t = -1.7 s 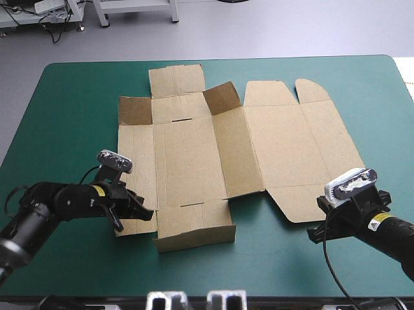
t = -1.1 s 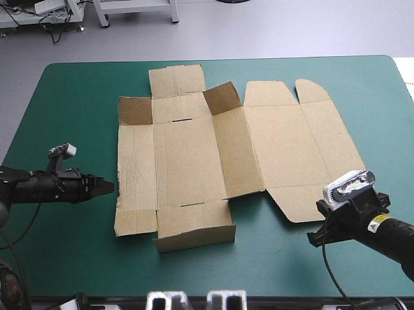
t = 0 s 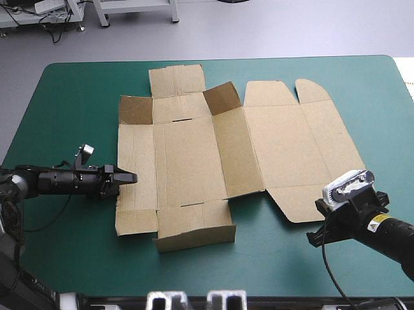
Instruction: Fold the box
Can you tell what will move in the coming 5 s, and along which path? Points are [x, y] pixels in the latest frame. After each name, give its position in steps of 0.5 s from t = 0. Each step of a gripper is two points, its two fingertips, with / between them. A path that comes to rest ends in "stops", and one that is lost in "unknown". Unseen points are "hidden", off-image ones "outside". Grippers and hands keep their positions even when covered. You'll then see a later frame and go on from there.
brown cardboard box: [232, 154] [229, 148] [226, 142] [224, 136] [219, 154] [213, 171] [208, 189] [207, 191] [204, 192] [200, 193] [198, 195]
left gripper: [137, 178]/[133, 183] [136, 164]/[133, 169] [135, 150]/[132, 154] [135, 137]/[132, 139] [149, 126]/[147, 129] [163, 115]/[162, 118] [177, 105]/[177, 109] [176, 111]/[176, 114] stops
right gripper: [315, 203]/[318, 200] [315, 200]/[317, 197] [315, 197]/[317, 194] [314, 193]/[317, 190] [310, 157]/[312, 154] [305, 121]/[307, 117] [300, 85]/[302, 82] [283, 90]/[285, 87] [271, 100]/[274, 97] [268, 116]/[270, 114] [264, 134]/[265, 130]

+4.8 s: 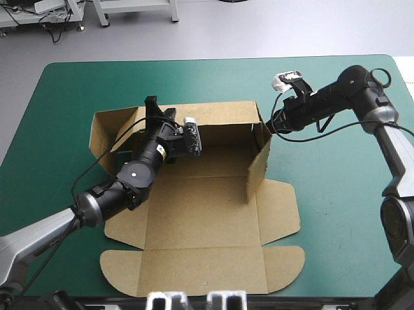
brown cardboard box: [198, 195] [198, 195] [191, 199] [184, 201] [184, 201] [185, 197] [186, 197] [195, 195] [219, 184] [236, 180] [249, 195]
left gripper: [173, 112]/[173, 116] [173, 112]/[173, 116] [176, 115]/[176, 119] [176, 116]/[176, 120] [181, 114]/[181, 118] [184, 111]/[184, 115] [179, 109]/[179, 113] [178, 108]/[178, 113] [187, 109]/[193, 124] [174, 113]/[185, 135] [126, 113]/[136, 119]
right gripper: [265, 127]/[267, 123] [262, 145]/[262, 140] [255, 164]/[261, 153] [250, 175]/[262, 154] [248, 174]/[263, 152] [245, 164]/[262, 146] [244, 153]/[259, 140] [250, 137]/[261, 131] [264, 121]/[270, 118] [278, 115]/[284, 113] [291, 118]/[296, 116]

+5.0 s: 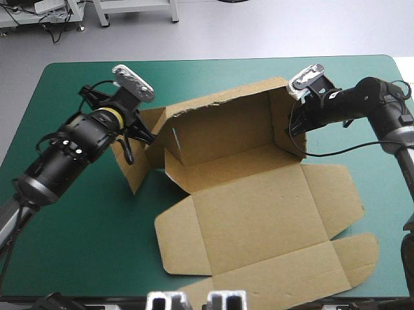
brown cardboard box: [249, 195] [264, 205] [264, 201] [261, 194] [258, 188] [257, 188] [259, 174] [261, 143] [260, 136] [266, 145] [268, 149]
left gripper: [127, 113]/[136, 119] [94, 113]/[97, 116] [89, 112]/[92, 115] [89, 111]/[91, 114] [88, 111]/[91, 114] [91, 112]/[94, 114] [89, 110]/[91, 113] [90, 106]/[91, 110] [120, 103]/[120, 107] [155, 98]/[155, 103] [170, 96]/[171, 100]
right gripper: [290, 118]/[296, 116] [298, 125]/[303, 123] [290, 121]/[297, 118] [283, 113]/[295, 112] [276, 118]/[293, 114] [270, 132]/[285, 125] [280, 113]/[288, 110] [300, 72]/[308, 72] [302, 62]/[309, 62] [294, 71]/[302, 71] [288, 76]/[296, 75]

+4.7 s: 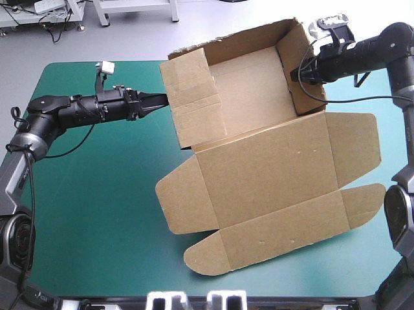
brown cardboard box: [269, 150] [266, 149] [255, 143] [247, 140] [245, 150] [241, 171] [221, 183] [218, 185] [217, 187] stops
left gripper: [171, 96]/[172, 101] [170, 95]/[170, 101] [172, 103]/[172, 108] [184, 93]/[182, 98] [189, 96]/[186, 102] [184, 115]/[178, 120] [175, 134]/[163, 132] [171, 134]/[163, 132] [170, 135]/[164, 133] [171, 137]/[166, 136] [173, 126]/[160, 122]
right gripper: [291, 76]/[299, 75] [285, 76]/[293, 75] [272, 73]/[280, 72] [275, 75]/[283, 74] [276, 84]/[283, 83] [270, 102]/[276, 101] [259, 121]/[265, 120] [259, 129]/[265, 127] [260, 135]/[265, 133] [261, 138]/[267, 136] [253, 128]/[272, 124]

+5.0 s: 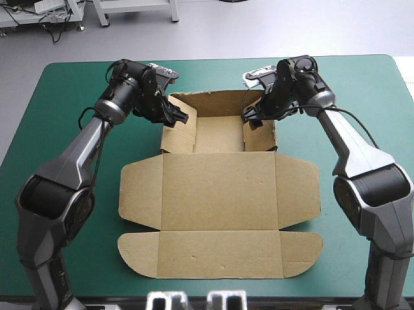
brown cardboard box: [219, 189] [219, 189] [219, 189] [219, 189] [250, 166] [344, 154] [365, 152] stops
left gripper: [173, 126]/[160, 123] [122, 110]/[116, 107] [105, 150]/[101, 147] [89, 190]/[86, 188] [84, 188]/[82, 186] [83, 188]/[81, 186] [83, 188]/[81, 186] [83, 188]/[80, 186] [83, 188]/[81, 186] [86, 188]/[83, 186] [89, 193]/[86, 191]
right gripper: [253, 129]/[272, 125] [259, 111]/[277, 108] [259, 125]/[274, 121] [260, 138]/[271, 135] [283, 106]/[289, 105] [390, 96]/[393, 95] [409, 93]/[413, 94] [408, 92]/[413, 94] outside [309, 21]/[315, 16] [284, 90]/[287, 85]

